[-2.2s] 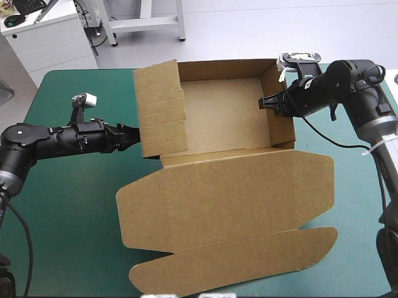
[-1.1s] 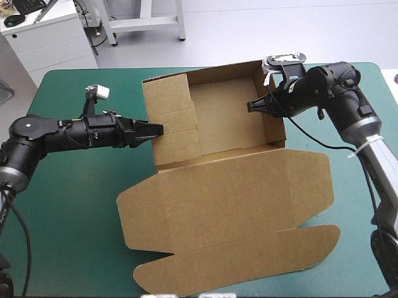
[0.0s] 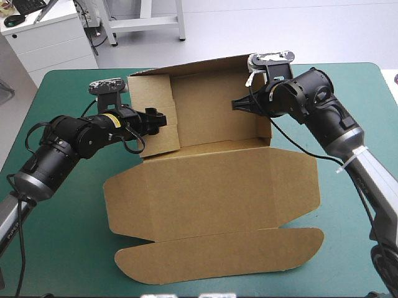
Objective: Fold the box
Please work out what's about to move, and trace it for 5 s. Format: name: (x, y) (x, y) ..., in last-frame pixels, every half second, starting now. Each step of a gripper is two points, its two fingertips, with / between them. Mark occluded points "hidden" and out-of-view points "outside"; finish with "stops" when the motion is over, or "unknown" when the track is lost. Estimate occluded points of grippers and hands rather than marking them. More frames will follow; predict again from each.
brown cardboard box: (209, 171) (212, 167) (209, 179) (212, 192) (217, 197) (219, 198) (220, 196) (220, 196) (220, 196) (220, 196) (237, 179)
left gripper: (164, 121)/(157, 129) (153, 123)/(149, 125) (154, 125)/(150, 127) (163, 131)/(158, 132) (172, 139)/(165, 138) (177, 143)/(159, 140) (178, 121)/(150, 116) (163, 97)/(133, 94) (110, 179)/(95, 158) (85, 242)/(72, 209) (81, 255)/(67, 220)
right gripper: (257, 111)/(262, 111) (260, 110)/(265, 110) (260, 119)/(264, 119) (263, 131)/(268, 131) (265, 137)/(272, 137) (258, 139)/(279, 138) (251, 126)/(286, 124) (264, 107)/(303, 106) (263, 120)/(300, 119) (254, 139)/(288, 137) (274, 128)/(299, 126)

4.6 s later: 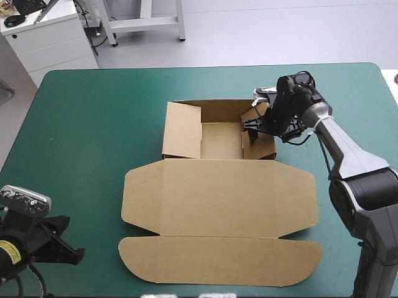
brown cardboard box: (220, 196) (242, 174) (264, 153) (295, 138) (344, 147) (355, 156) (358, 158) stops
left gripper: (81, 254)/(67, 219) (81, 255)/(67, 220) (81, 256)/(68, 221) (81, 256)/(68, 222) (81, 256)/(68, 222) (81, 256)/(67, 221) (79, 255)/(66, 221) (80, 252)/(66, 217) (75, 260)/(60, 216) (71, 274)/(55, 220) (76, 277)/(60, 226)
right gripper: (252, 143)/(285, 142) (280, 123)/(303, 122) (308, 102)/(321, 102) (346, 90)/(349, 91) (397, 109)/(397, 110) (397, 128)/(397, 131) (397, 130)/(397, 138) (345, 141)/(362, 140) (304, 184)/(328, 159) (313, 237)/(327, 192) (318, 257)/(335, 211)

